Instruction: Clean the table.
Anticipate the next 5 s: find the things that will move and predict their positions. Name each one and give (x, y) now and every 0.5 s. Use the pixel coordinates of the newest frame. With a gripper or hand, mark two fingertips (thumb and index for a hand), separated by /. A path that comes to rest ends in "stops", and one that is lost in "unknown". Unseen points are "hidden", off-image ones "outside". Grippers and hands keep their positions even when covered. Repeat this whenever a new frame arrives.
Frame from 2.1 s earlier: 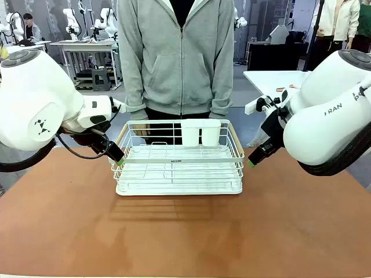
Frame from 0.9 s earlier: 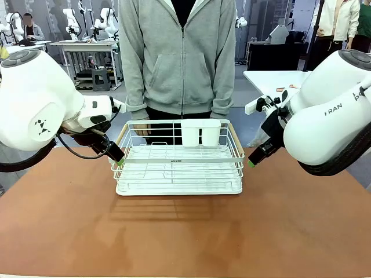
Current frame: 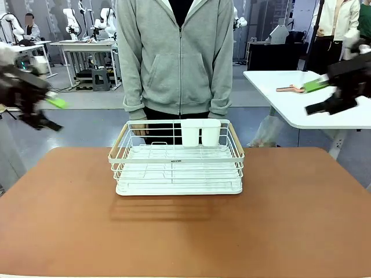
pink lint roller: (293, 89) (293, 89) (293, 89) (293, 89) (293, 89) (293, 89) (293, 89) (282, 84) (263, 79) (233, 74) (215, 71)
hand on the left: (148, 133)/(144, 138) (148, 133)/(144, 138) (147, 133)/(143, 138) (147, 135)/(144, 140) (148, 138)/(145, 144) (170, 138)/(166, 143) (210, 122)/(205, 128) (207, 120)/(203, 126) (204, 110)/(201, 117) (202, 90)/(199, 96) (194, 76)/(193, 82)
hand on the right: (210, 127)/(213, 134) (209, 127)/(212, 134) (209, 127)/(211, 134) (207, 123)/(211, 129) (206, 118)/(210, 123) (242, 95)/(247, 99) (276, 86)/(283, 87) (274, 81)/(279, 84) (261, 76)/(263, 82) (232, 69)/(229, 80) (215, 65)/(207, 79)
robot's left gripper: (71, 113)/(66, 132) outside outside stops
robot's right gripper: (302, 112)/(299, 93) (369, 126)/outside outside stops

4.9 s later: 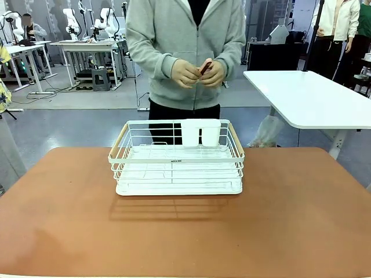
pink lint roller: (210, 71) (234, 75) (303, 104) (299, 107) (295, 105) (293, 107) (291, 109) (292, 109) (293, 108) stops
hand on the left: (200, 73)/(198, 79) (171, 89)/(174, 96) (152, 126)/(149, 131) (156, 126)/(153, 132) (151, 126)/(148, 132) (148, 126)/(145, 133) (145, 127)/(143, 134) (146, 127)/(144, 134) stops
hand on the right: (209, 63)/(201, 78) (240, 70)/(232, 80) (303, 97)/(300, 114) (299, 101)/(296, 118) (295, 98)/(292, 116) (293, 101)/(290, 119) (291, 103)/(289, 120) (293, 103)/(290, 120) (294, 103)/(291, 120) (295, 103)/(292, 120) (289, 116)/(282, 132)
robot's right gripper: outside outside outside outside outside (346, 114)/(343, 77) (319, 123)/(310, 91) (310, 121)/(302, 93) (306, 113)/(302, 100) (304, 108)/(303, 105) (307, 110)/(305, 103)

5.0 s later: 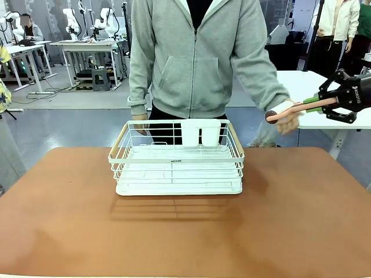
white wire dish rack: (177, 158) (177, 158) (178, 155) (181, 143) (186, 123) (186, 111) (172, 106) (165, 102) (170, 103) (177, 104) (179, 104)
pink lint roller: (296, 109) (296, 109) (296, 109) (296, 109) (296, 109) (295, 110) (286, 117) (249, 138) (245, 143) (245, 143) (230, 154)
hand on the left: (148, 127)/(146, 135) (132, 133)/(129, 141) (120, 131)/(115, 141) (129, 117)/(123, 128) (141, 104)/(135, 116) (146, 96)/(139, 110) (134, 94)/(126, 107) (129, 91)/(119, 104) (135, 91)/(125, 105) (140, 92)/(131, 106) (142, 92)/(133, 106)
hand on the right: (289, 116)/(282, 132) (250, 130)/(250, 140) (231, 135)/(241, 143) (223, 131)/(240, 135) (227, 116)/(240, 121) (227, 104)/(236, 111) (211, 97)/(219, 107) (206, 93)/(213, 105) (212, 96)/(219, 106) (216, 97)/(224, 107) (218, 99)/(226, 106)
robot's right gripper: (307, 110)/(305, 103) (306, 110)/(304, 103) (306, 110)/(304, 103) (306, 110)/(304, 103) (306, 110)/(304, 103) (306, 110)/(304, 103) (302, 110)/(298, 104) (261, 130)/(257, 127) (256, 137)/(252, 133) (256, 137)/(252, 133) (238, 149)/(234, 146)

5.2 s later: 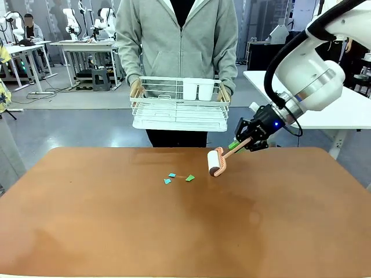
white wire dish rack: (180, 104) (180, 105) (179, 105) (179, 105) (178, 106) (179, 107) (180, 107) (183, 109) (185, 109) (182, 121) (177, 140)
pink lint roller: (224, 158) (219, 167) (213, 173) (188, 174) (148, 173) (171, 166) (193, 159) (265, 155) (324, 153) (330, 152) (329, 152)
green paper scrap: (190, 178) (190, 178) (190, 178) hidden hidden hidden hidden hidden (315, 150) (321, 151) (321, 151)
hand on the left: (143, 92)/(134, 105) (143, 92)/(134, 107) (142, 93)/(133, 108) (141, 93)/(133, 108) (141, 93)/(132, 109) (142, 93)/(133, 108) (143, 93)/(134, 108) (144, 94)/(136, 108) (147, 94)/(138, 109) (141, 104)/(132, 118) (129, 120)/(120, 133)
hand on the right: (219, 99)/(226, 106) (219, 100)/(227, 107) (217, 100)/(225, 107) (217, 100)/(225, 107) (217, 100)/(225, 108) (218, 101)/(226, 108) (219, 103)/(227, 109) (221, 104)/(229, 110) (224, 105)/(232, 111) (225, 111)/(233, 119) (226, 121)/(233, 131)
robot's right gripper: (234, 153)/(230, 149) (229, 163)/(226, 159) (224, 169)/(221, 165) (198, 171)/(195, 167) (160, 170)/(157, 166) (157, 168)/(154, 164) (185, 143)/(181, 138) (282, 147)/(277, 144) (345, 139)/(337, 137) (342, 140)/(335, 138) (342, 140)/(335, 138)

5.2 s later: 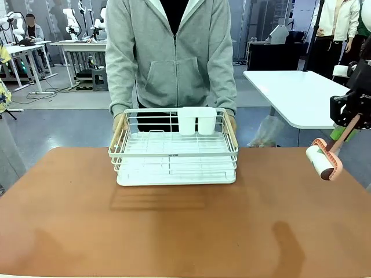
white wire dish rack: (174, 147) (176, 156) stops
pink lint roller: (329, 152) (329, 152) (329, 152) (329, 152) (329, 152) (325, 149) (308, 143) (296, 142) (292, 151) (288, 159) (288, 162)
green paper scrap: (321, 151) (321, 151) (321, 151) (321, 151) (321, 151) (319, 148) (307, 146) (298, 147) (294, 155) (291, 162) (291, 163)
hand on the left: (125, 127)/(115, 139) (121, 134)/(114, 144) (145, 126)/(143, 131) (151, 126)/(148, 133) (149, 125)/(146, 132) (144, 126)/(141, 133) (144, 126)/(141, 133) (144, 126)/(141, 133) (147, 127)/(144, 134) stops
hand on the right: (226, 125)/(234, 136) (232, 127)/(239, 139) (227, 122)/(231, 127) (225, 125)/(230, 131) (213, 123)/(217, 130) (207, 123)/(211, 130) stops
robot's right gripper: (342, 140)/(335, 138) (342, 140)/(335, 138) (342, 140)/(335, 138) (343, 140)/(335, 138) (343, 140)/(335, 138) (341, 138)/(333, 136) (320, 130)/(315, 126) (301, 144)/(299, 139) (295, 153)/(294, 148) (295, 155)/(293, 150) (298, 162)/(292, 145)

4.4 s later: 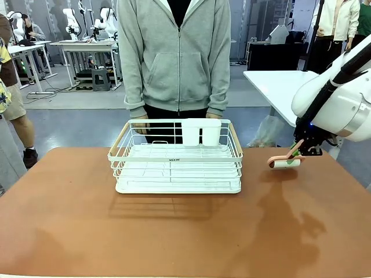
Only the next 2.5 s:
pink lint roller: (288, 158) (288, 161) (288, 164) (289, 168) (290, 173) (290, 173)
robot's right gripper: (295, 155)/(293, 150) (297, 161)/(292, 147) (300, 168)/(293, 150) (313, 170)/(300, 148) (313, 165)/(300, 143) (313, 165)/(300, 143)

